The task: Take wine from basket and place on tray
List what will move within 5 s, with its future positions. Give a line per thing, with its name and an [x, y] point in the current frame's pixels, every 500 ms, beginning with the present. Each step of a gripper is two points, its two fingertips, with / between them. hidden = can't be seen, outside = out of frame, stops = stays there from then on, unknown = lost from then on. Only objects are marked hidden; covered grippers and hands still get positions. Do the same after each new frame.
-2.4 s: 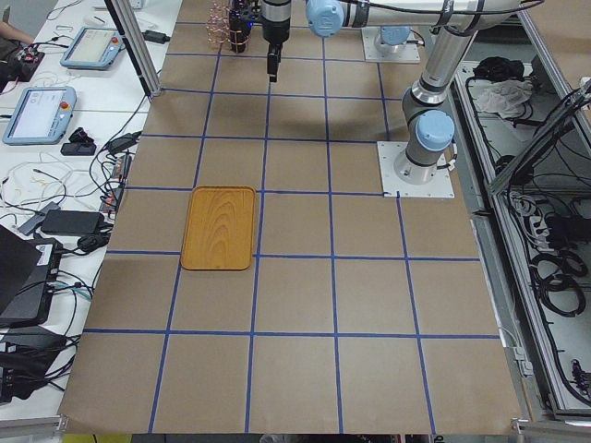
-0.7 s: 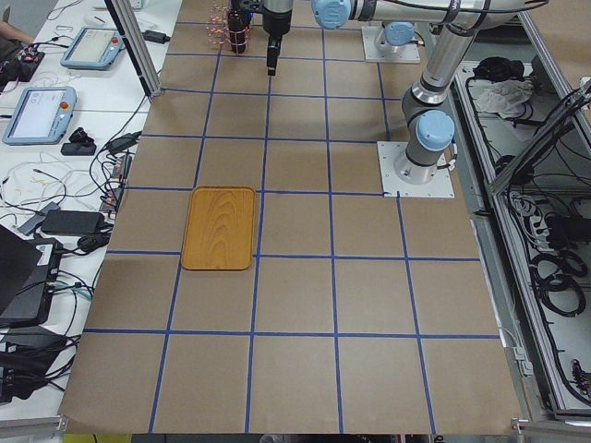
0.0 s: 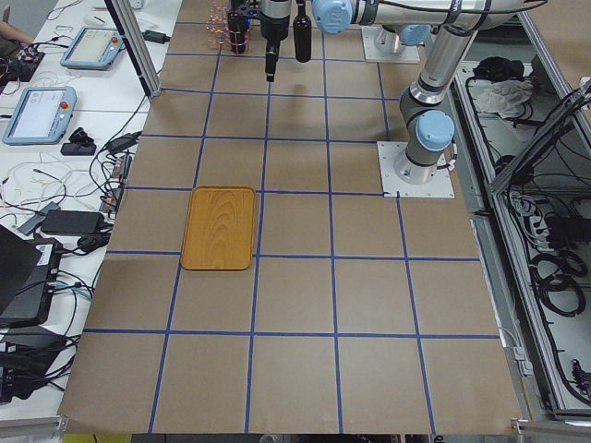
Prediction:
dark wine bottle: [302, 35] [301, 57] [300, 80] [300, 95] [301, 103] [303, 112] stops
robot's left gripper: [271, 81]/[273, 62] [269, 92]/[270, 72] [268, 94]/[269, 74] [269, 94]/[269, 74] [268, 98]/[268, 78] [267, 107]/[268, 86] [266, 108]/[267, 87] [265, 107]/[267, 87] [267, 107]/[268, 86] [269, 97]/[272, 77] [281, 77]/[284, 58]
robot's right gripper: [303, 9]/[304, 4] [303, 37]/[304, 32] [308, 61]/[308, 55] [305, 79]/[306, 74] [310, 86]/[311, 81] [308, 90]/[309, 85] [305, 93]/[306, 88] [305, 92]/[307, 79] [299, 58]/[302, 44] [292, 9]/outside outside

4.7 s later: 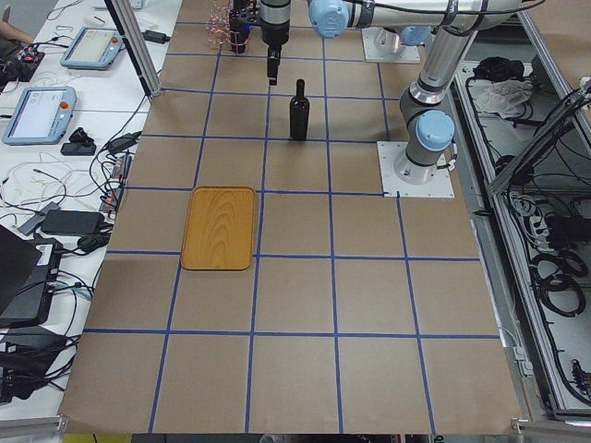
dark wine bottle: [299, 113] [299, 113] [299, 113] [299, 113] [299, 113] [289, 112] [263, 113] [239, 148] [223, 180] [218, 202] [215, 207]
robot's left gripper: [274, 84]/[276, 65] [287, 79]/[291, 61] [299, 92]/[302, 74] [302, 97]/[304, 82] [302, 96]/[303, 88] [297, 93]/[298, 87] [271, 90]/[273, 83] [242, 125]/[245, 117] [224, 164]/[228, 156] [220, 189]/[223, 180] [219, 194]/[223, 185]

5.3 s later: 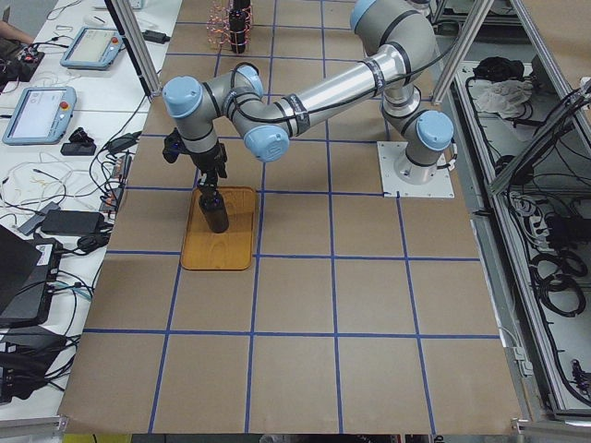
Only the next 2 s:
robot's left gripper: [218, 195]/[223, 180] [222, 163]/[231, 139] [245, 106]/[250, 85] [265, 72]/[270, 54] [276, 62]/[280, 43]

